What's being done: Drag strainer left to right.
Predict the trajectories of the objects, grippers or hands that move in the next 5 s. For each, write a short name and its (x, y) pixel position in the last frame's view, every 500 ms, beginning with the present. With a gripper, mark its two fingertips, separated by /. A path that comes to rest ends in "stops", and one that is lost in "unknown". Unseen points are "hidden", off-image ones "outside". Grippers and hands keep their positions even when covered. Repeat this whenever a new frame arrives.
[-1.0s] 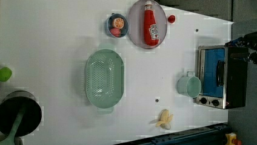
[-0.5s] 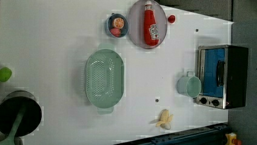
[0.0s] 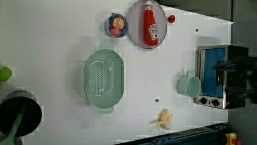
green oval strainer: (105, 79) (105, 79) (105, 78) (106, 78) (107, 77) (111, 77) (121, 77) (134, 76) (150, 76) (161, 76) (165, 77)
black robot gripper: (212, 68)/(239, 95) (135, 79)/(146, 103) (107, 79)/(114, 102) (108, 74)/(112, 95) (109, 68)/(111, 87) (111, 68)/(112, 87) (120, 69)/(121, 87) (135, 68)/(135, 86) (150, 67)/(151, 84) (160, 68)/(162, 84) (165, 68)/(168, 84)

